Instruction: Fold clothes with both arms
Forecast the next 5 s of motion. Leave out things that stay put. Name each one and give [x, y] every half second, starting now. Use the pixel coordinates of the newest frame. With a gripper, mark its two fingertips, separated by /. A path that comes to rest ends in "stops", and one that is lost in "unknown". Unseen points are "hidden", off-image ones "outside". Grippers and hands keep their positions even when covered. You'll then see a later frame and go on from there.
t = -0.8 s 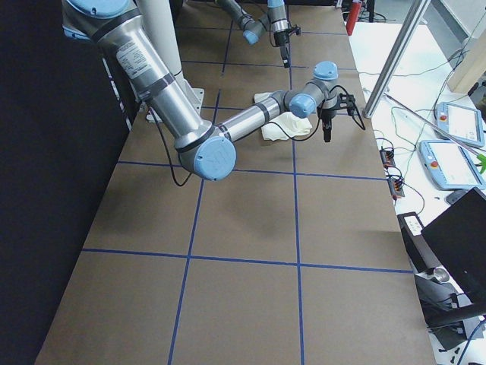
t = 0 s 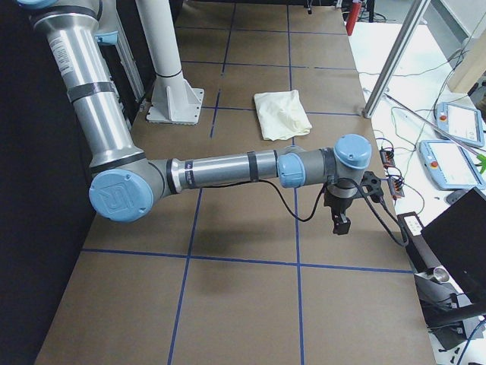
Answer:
robot's left gripper: [318, 7]/[310, 15] outside outside outside outside outside outside stops
robot's right gripper: [327, 207]/[336, 232] [289, 247]/[292, 277] [276, 243]/[278, 271] [266, 231]/[268, 257] [258, 235]/[260, 260] stops

